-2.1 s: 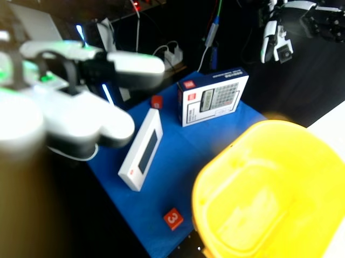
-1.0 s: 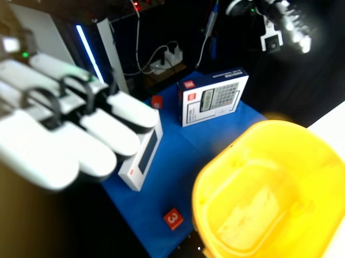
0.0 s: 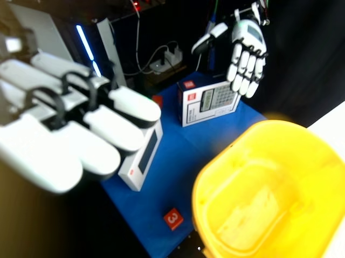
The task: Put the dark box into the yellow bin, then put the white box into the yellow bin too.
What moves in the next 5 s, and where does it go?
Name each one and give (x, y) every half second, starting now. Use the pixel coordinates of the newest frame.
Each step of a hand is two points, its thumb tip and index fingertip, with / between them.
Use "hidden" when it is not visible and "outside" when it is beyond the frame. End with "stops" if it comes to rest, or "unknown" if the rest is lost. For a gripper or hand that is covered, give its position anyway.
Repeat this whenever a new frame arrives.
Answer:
dark blue and white calculator box: (212, 97) (208, 99) (207, 97) (207, 96) (206, 94) (218, 87) (233, 80) (255, 63) (270, 64) (278, 85) (278, 106)
left robot hand: (89, 106)/(158, 116) (89, 106)/(157, 116) (90, 105)/(158, 113) (91, 104)/(159, 110) (93, 103)/(160, 108) (94, 103)/(161, 109) (111, 99)/(175, 102) (141, 101)/(202, 94) (161, 102)/(225, 83) (172, 101)/(245, 72) (174, 69)/(251, 16)
right robot hand: (192, 53)/(229, 81) (183, 56)/(216, 98) (190, 63)/(213, 99) (198, 70)/(211, 99) (205, 76)/(208, 100) (218, 63)/(219, 90) (234, 55)/(238, 82) (251, 33)/(264, 64) (264, 32)/(285, 61) (272, 54)/(300, 80) (271, 73)/(296, 96)

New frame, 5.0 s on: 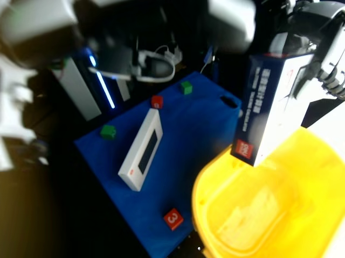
dark blue and white calculator box: (278, 106) (279, 104) (294, 136) (277, 180) stops
left robot hand: (174, 69)/(251, 16) (168, 45)/(243, 0) (161, 43)/(234, 0) (160, 41)/(232, 0) (150, 46)/(210, 0) (140, 93)/(194, 74) (133, 116)/(185, 103) (134, 115)/(183, 103) (133, 119)/(183, 106) (130, 129)/(183, 115) (128, 136)/(180, 124)
right robot hand: (271, 73)/(296, 96) (272, 70)/(298, 96) (288, 98)/(344, 105) (284, 103)/(344, 102) (286, 85)/(344, 83) (274, 81)/(344, 77) (274, 76)/(344, 71) (273, 79)/(344, 73) (272, 82)/(344, 77) (271, 83)/(344, 81) (270, 83)/(344, 83)

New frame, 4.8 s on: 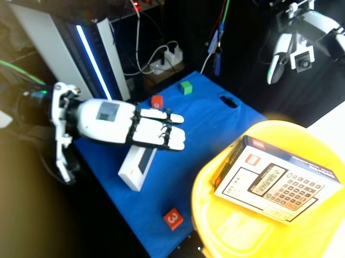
slim white box: (141, 149) (141, 150) (141, 151) (141, 152) (150, 144) (170, 126) (185, 115) (198, 114) (202, 111) (215, 125) (227, 138)
left robot hand: (128, 134)/(183, 120) (129, 139)/(174, 129) (129, 144)/(165, 139) (130, 146)/(160, 142) (140, 137)/(172, 133) (159, 117)/(198, 112) (174, 103)/(219, 99) (185, 99)/(238, 99) (189, 94)/(245, 90) (200, 108)/(258, 108) (212, 123)/(270, 125)
right robot hand: (270, 84)/(344, 83) (270, 83)/(344, 83) (271, 82)/(344, 83) (271, 82)/(344, 83) (270, 82)/(344, 84) (270, 84)/(344, 86) (271, 87)/(344, 90) (265, 87)/(344, 95) (257, 88)/(340, 100) (250, 87)/(334, 103) (244, 86)/(329, 105)

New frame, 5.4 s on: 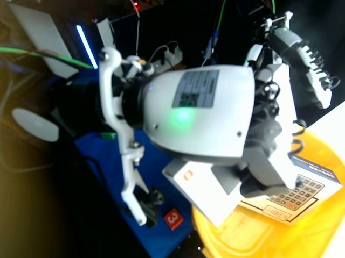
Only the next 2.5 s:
slim white box: (237, 149) (241, 172) (245, 194) (250, 216) (268, 225) (268, 225)
left robot hand: (221, 134)/(280, 139) (226, 138)/(302, 135) (232, 142)/(323, 132) (237, 145)/(344, 129) (229, 150)/(344, 141) (208, 153)/(344, 132)
right robot hand: (238, 85)/(325, 108) (236, 86)/(321, 109) (234, 88)/(318, 110) (232, 89)/(315, 111) (231, 91)/(313, 116) (238, 91)/(323, 114)

